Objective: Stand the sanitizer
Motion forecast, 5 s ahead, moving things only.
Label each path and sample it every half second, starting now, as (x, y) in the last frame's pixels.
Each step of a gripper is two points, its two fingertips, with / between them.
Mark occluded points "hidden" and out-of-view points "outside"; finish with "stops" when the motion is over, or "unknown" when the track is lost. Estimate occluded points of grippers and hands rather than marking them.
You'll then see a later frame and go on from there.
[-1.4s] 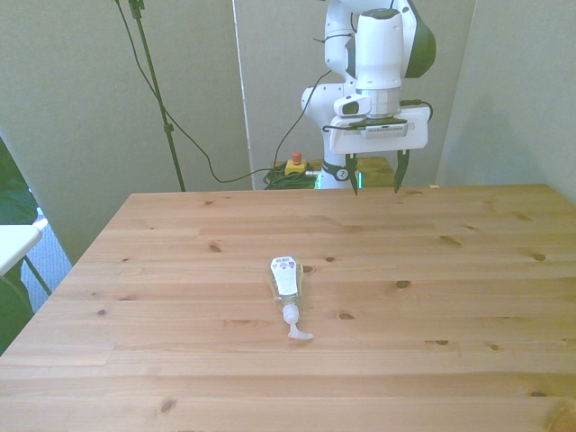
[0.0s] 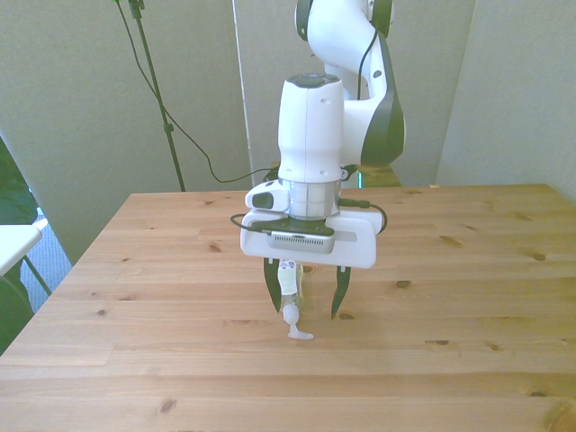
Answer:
clear sanitizer pump bottle: (287, 289) (287, 289) (287, 289) (287, 291) (313, 295) (331, 289) (326, 282) (322, 288) (323, 294) (324, 294) (328, 292)
robot gripper: (278, 313)/(332, 320) (269, 328)/(320, 337) (267, 330)/(316, 339) (275, 333)/(301, 339) (294, 330)/(309, 334) (305, 305)/(316, 308) (303, 264)/(315, 267) (305, 253)/(316, 256) (308, 257)/(319, 261) (308, 257)/(328, 265) (308, 257)/(346, 274)

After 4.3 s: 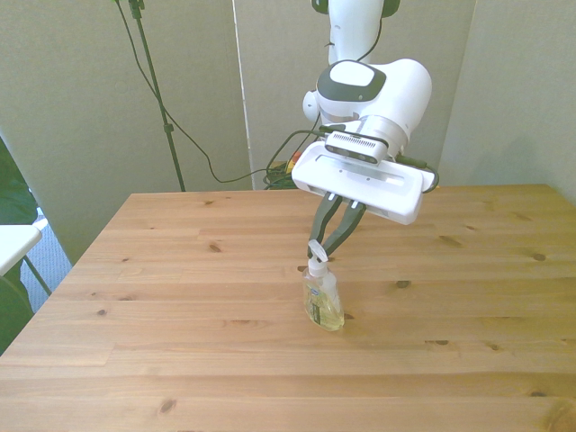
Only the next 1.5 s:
robot gripper: (309, 257)/(320, 262) (308, 257)/(338, 270) (319, 252)/(363, 270) (337, 243)/(383, 262)

